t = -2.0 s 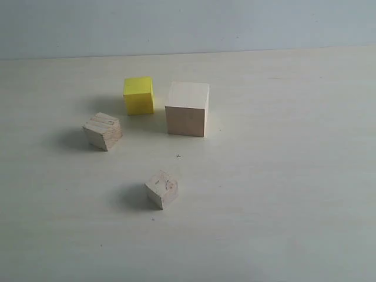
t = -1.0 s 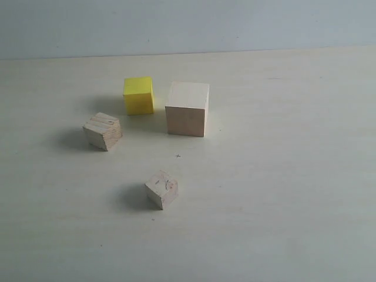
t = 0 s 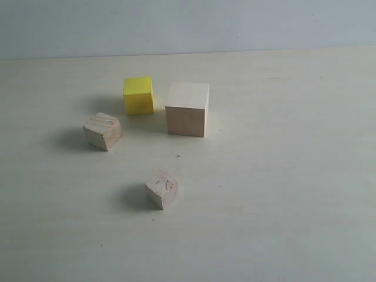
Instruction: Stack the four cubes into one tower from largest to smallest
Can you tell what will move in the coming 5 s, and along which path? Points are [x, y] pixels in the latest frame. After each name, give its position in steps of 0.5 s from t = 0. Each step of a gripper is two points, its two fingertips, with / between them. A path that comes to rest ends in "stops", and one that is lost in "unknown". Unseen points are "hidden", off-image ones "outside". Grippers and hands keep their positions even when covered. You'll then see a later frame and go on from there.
robot's right gripper: outside outside outside [293, 9]/[355, 3] [262, 2]/[318, 5] [193, 37]/[228, 13] [175, 101]/[190, 60] [166, 77]/[190, 37] [191, 92]/[205, 53] [186, 107]/[190, 68] [176, 110]/[181, 73]

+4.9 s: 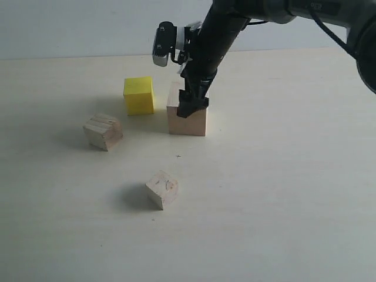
large wooden cube: [187, 108] [187, 108] [187, 108] [187, 109] [189, 110] [191, 99] [173, 112] [168, 132] [165, 135] stops
robot's right gripper: [181, 116]/[185, 79] [186, 124]/[188, 89] [186, 127]/[188, 92] [183, 130]/[187, 96] [182, 129]/[187, 100] [184, 120]/[188, 91] [174, 134]/[175, 105] [169, 157]/[167, 127] [163, 158]/[160, 127] [161, 163]/[158, 132] [161, 163]/[157, 132]

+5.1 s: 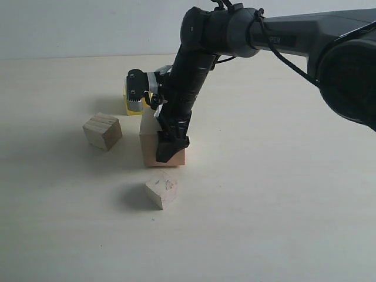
robot's right gripper: [160, 163]/[157, 132] [158, 162]/[158, 132] [158, 162]/[158, 132] [157, 161]/[158, 130] [156, 160]/[158, 130] [155, 162]/[157, 129] [155, 157]/[158, 124] [152, 153]/[158, 117] [148, 142]/[156, 105] [147, 136]/[154, 99] [132, 94]/[145, 51]

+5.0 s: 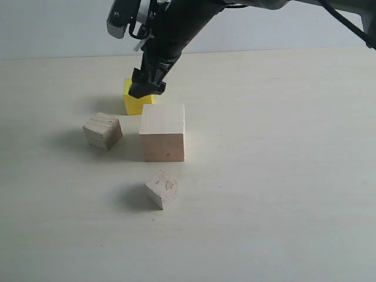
robot's right gripper: [132, 94]/[145, 51] [106, 31]/[148, 9] [94, 33]/[143, 30] [101, 58]/[144, 46] [96, 58]/[142, 53] [90, 55]/[138, 54] [98, 54]/[144, 56] [110, 69]/[154, 72] [113, 80]/[156, 84] [112, 76]/[155, 81] [116, 87]/[157, 91]

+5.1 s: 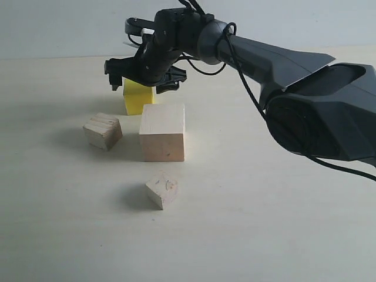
yellow cube: [139, 96] [137, 88] [136, 81] [150, 79] [150, 48] [154, 17] [146, 5] [132, 1] [113, 1] [106, 8] [140, 26]
robot's right gripper: [115, 87]/[157, 91] [117, 92]/[158, 96] [119, 81]/[149, 85] [134, 83]/[164, 76] [134, 50]/[163, 40] [135, 11]/[166, 3] outside outside outside outside [131, 31]/[150, 8]

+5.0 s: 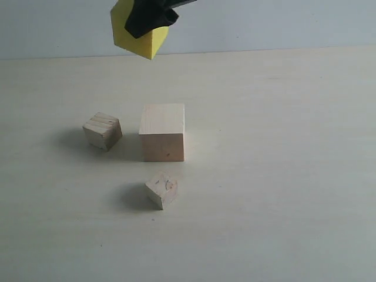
yellow cube: [140, 26] [169, 54] [166, 73] [166, 90] [165, 98] [164, 99] [167, 104] [164, 102] [163, 103] stops
robot's right gripper: [131, 31]/[150, 8] [165, 61]/[174, 39] [163, 80]/[170, 59] [172, 90]/[171, 65] [167, 107]/[166, 83] [165, 109]/[163, 84] [167, 114]/[166, 90] [167, 112]/[168, 89] [163, 112]/[163, 88] [163, 115]/[162, 91] [163, 115]/[162, 91]

